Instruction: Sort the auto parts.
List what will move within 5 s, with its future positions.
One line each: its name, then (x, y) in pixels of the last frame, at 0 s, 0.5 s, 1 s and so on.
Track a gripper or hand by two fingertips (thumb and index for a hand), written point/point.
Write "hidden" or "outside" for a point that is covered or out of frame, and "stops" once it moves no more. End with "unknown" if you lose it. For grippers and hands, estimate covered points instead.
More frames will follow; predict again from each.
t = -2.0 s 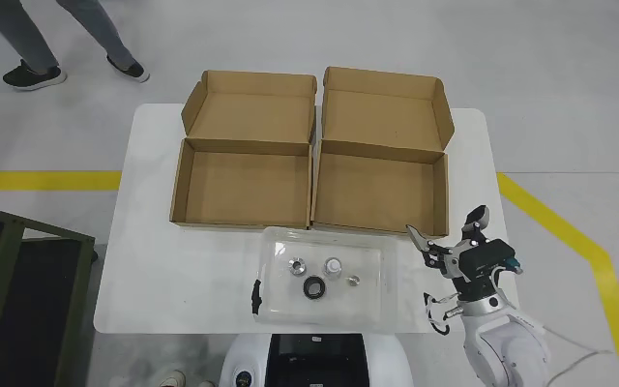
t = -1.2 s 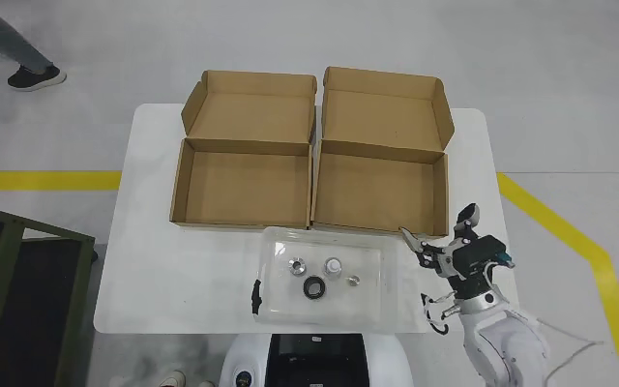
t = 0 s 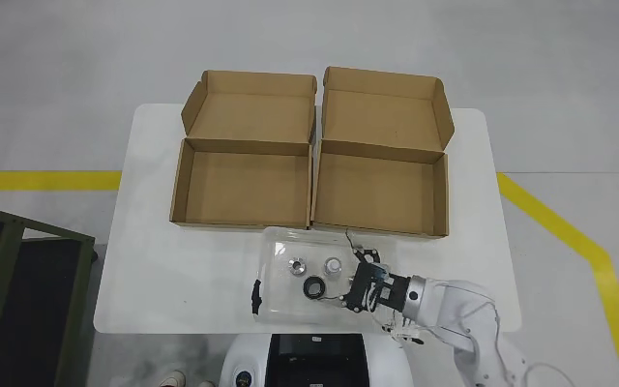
white spray bottle: (333, 267) (333, 267) (333, 267) (333, 265) (329, 262) (325, 246) (354, 210) (367, 204) (356, 214) (342, 200) (342, 186)
robot's right gripper: (320, 302)/(343, 235) (324, 293)/(346, 235) (324, 282)/(338, 244) (324, 274)/(331, 255) (321, 269)/(328, 249) (318, 249)/(326, 229) (354, 207)/(360, 194) (376, 201)/(374, 189) (356, 218)/(355, 205) (340, 192)/(350, 182) (330, 185)/(345, 174)

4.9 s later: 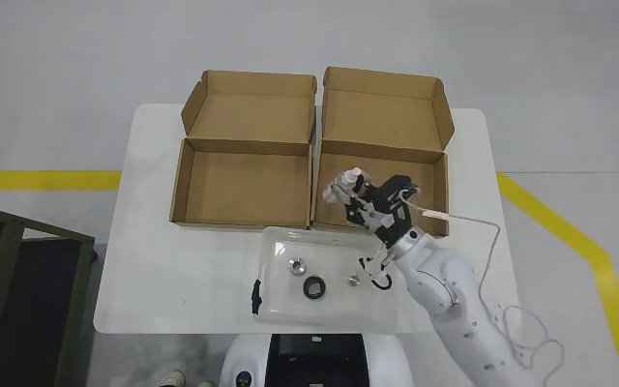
robot's right gripper: (333, 184)/(348, 174) (329, 183)/(343, 172) (330, 181)/(344, 171) (321, 192)/(357, 166) (321, 207)/(365, 164) (327, 264)/(360, 200) (346, 311)/(362, 241) (348, 310)/(360, 252) (350, 296)/(358, 257) (347, 299)/(353, 263) (347, 293)/(352, 262)

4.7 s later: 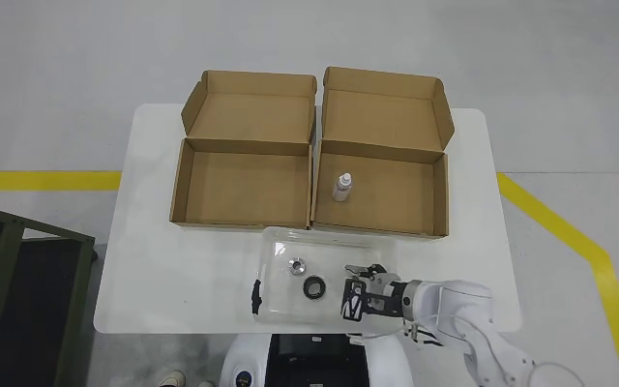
small silver-capped vial: (354, 281) (353, 281) (353, 281) (350, 278) (337, 262) (325, 245) (320, 234) (328, 232) (346, 218) (366, 202) (369, 196)
robot's right gripper: (345, 297)/(351, 264) (348, 293)/(352, 263) (350, 284)/(352, 271) (343, 286)/(343, 279) (319, 282)/(321, 274) (310, 252)/(313, 244) (320, 238)/(322, 229) (330, 235)/(330, 226) (327, 228)/(330, 220) (357, 201)/(361, 196) (363, 194)/(368, 189)

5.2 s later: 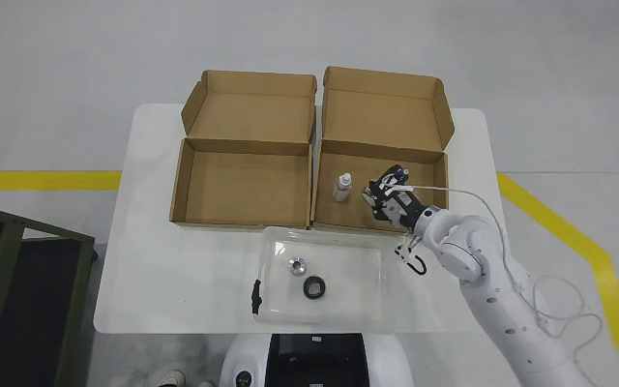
robot's right gripper: (364, 192)/(368, 188) (363, 194)/(367, 190) (359, 198)/(363, 193) (345, 210)/(376, 175) (336, 237)/(372, 186) (318, 314)/(336, 241) (312, 328)/(323, 257) (306, 329)/(316, 258) (308, 316)/(320, 256) (311, 311)/(320, 260) (307, 302)/(312, 270)

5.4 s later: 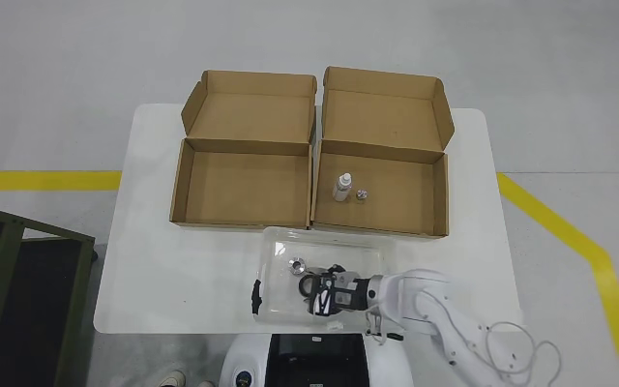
black cylindrical bushing: (310, 285) (306, 273) (299, 256) (315, 229) (332, 210) (306, 219) (273, 226) (260, 210) (254, 200) stops
white handheld controller: hidden hidden hidden hidden hidden hidden hidden hidden (17, 382) (26, 380) (34, 375)
robot's right gripper: (305, 299)/(309, 270) (298, 295)/(306, 262) (289, 271)/(298, 238) (313, 230)/(322, 204) (326, 217)/(332, 194) (295, 230)/(305, 205) (258, 232)/(274, 207) (244, 222)/(262, 197) (239, 210)/(258, 186) (243, 204)/(260, 182) (245, 207)/(261, 186)

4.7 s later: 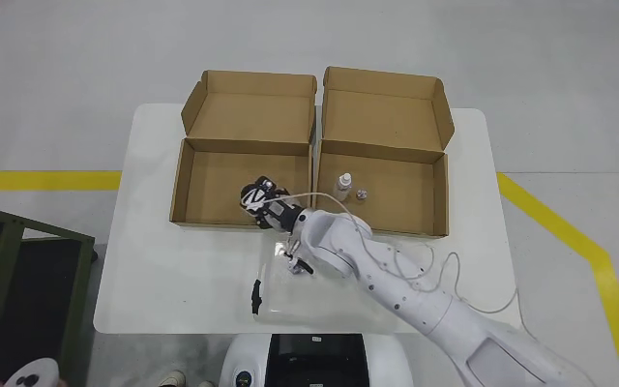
white handheld controller: (32, 378) (36, 373) (43, 372) (52, 373) (21, 381) hidden hidden hidden hidden hidden hidden
human hand: (1, 384)/(63, 382) (4, 376)/(68, 374) (11, 373)/(74, 371) (20, 375)/(83, 372) outside outside outside outside outside outside outside
robot's right gripper: (244, 207)/(260, 185) (243, 204)/(259, 183) (245, 199)/(261, 178) (251, 203)/(266, 182) (232, 216)/(268, 168) (231, 236)/(267, 176) (264, 271)/(292, 203) (284, 296)/(302, 228) (285, 292)/(296, 242) (290, 284)/(299, 244) (290, 277)/(296, 247)

